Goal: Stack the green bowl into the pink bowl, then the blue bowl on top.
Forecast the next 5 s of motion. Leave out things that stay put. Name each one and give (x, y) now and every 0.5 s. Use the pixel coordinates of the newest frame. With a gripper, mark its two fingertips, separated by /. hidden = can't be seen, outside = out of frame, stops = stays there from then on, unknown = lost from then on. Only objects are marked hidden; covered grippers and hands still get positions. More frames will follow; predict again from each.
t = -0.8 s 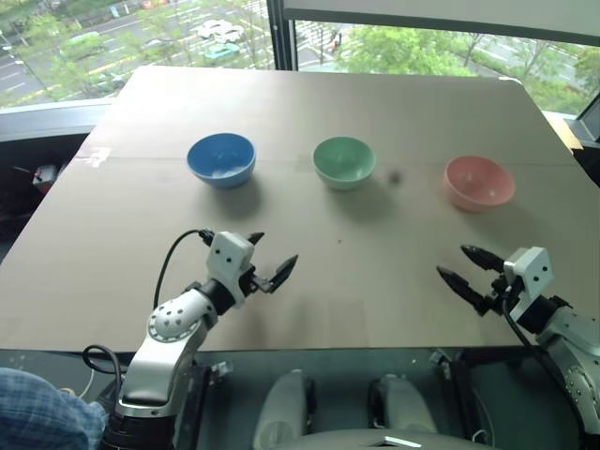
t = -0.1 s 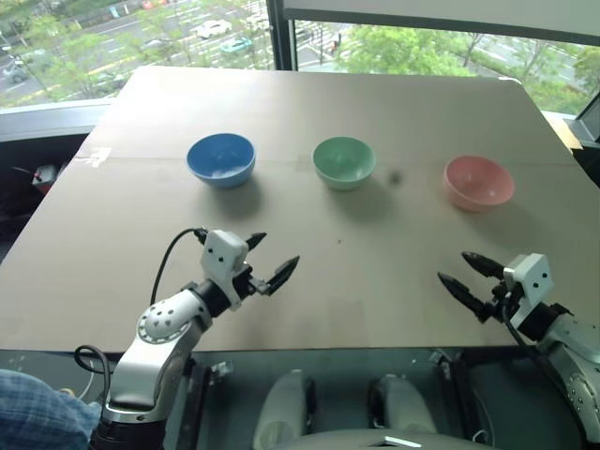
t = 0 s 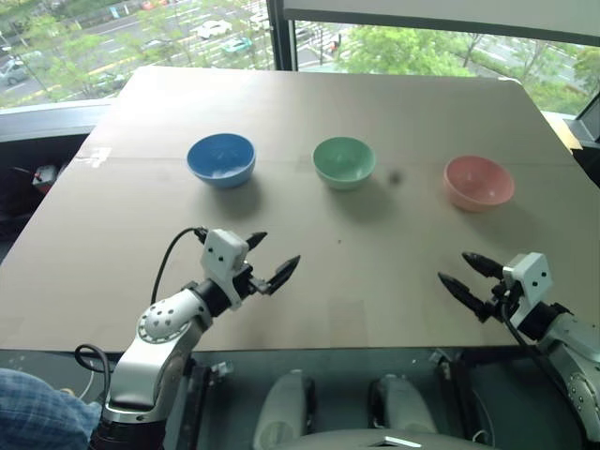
pink bowl: (479, 184) (479, 184) (479, 183) (481, 181) (459, 188) (401, 214) (366, 237) (365, 236) (364, 236) (365, 239) (363, 243)
blue bowl: (220, 160) (220, 160) (220, 160) (220, 160) (220, 160) (220, 160) (219, 161) (214, 162) (209, 163) (206, 163) (201, 164)
left gripper: (267, 233)/(301, 255) (282, 223)/(314, 252) (296, 214)/(326, 247) (303, 209)/(332, 244) (291, 215)/(320, 249) (266, 224)/(294, 256) (252, 225)/(281, 254) (241, 213)/(273, 239) (230, 202)/(266, 224) (217, 186)/(256, 207) (211, 175)/(253, 196)
right gripper: (461, 253)/(438, 273) (476, 206)/(453, 227) (479, 182)/(458, 206) (470, 192)/(453, 211) (448, 205)/(435, 217) (398, 233)/(385, 247) (357, 240)/(354, 266) (353, 207)/(346, 233) (349, 174)/(338, 200) (341, 169)/(332, 195) (332, 177)/(326, 196)

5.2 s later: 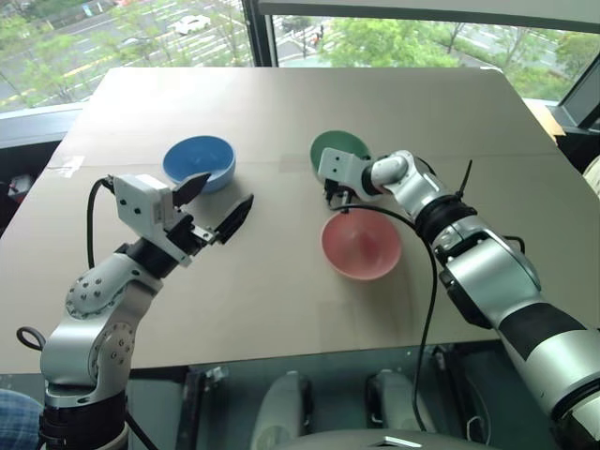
pink bowl: (361, 244) (366, 245) (367, 245) (372, 244) stops
green bowl: (341, 159) (346, 143) (362, 218) (373, 241) (376, 241) stops
blue bowl: (199, 164) (205, 162) (209, 162) (214, 160) (218, 159) (219, 158) (202, 153) (261, 134) (325, 159) (358, 198) (382, 233)
left gripper: (211, 172)/(253, 194) (224, 171)/(263, 192) (248, 162)/(283, 187) (252, 163)/(286, 187) (236, 165)/(270, 183) (228, 169)/(255, 187) (224, 165)/(236, 172) (275, 155)/(284, 162) (321, 161)/(328, 175) (338, 172)/(343, 193) (331, 187)/(335, 211)
right gripper: (330, 178)/(323, 192) (343, 172)/(333, 183) (365, 250)/(361, 266) (371, 221)/(373, 262) (457, 178)/(444, 218) (476, 185)/(460, 222) (473, 182)/(457, 220) (473, 184)/(457, 221) (470, 190)/(455, 227) (470, 199)/(455, 234) (473, 212)/(457, 245)

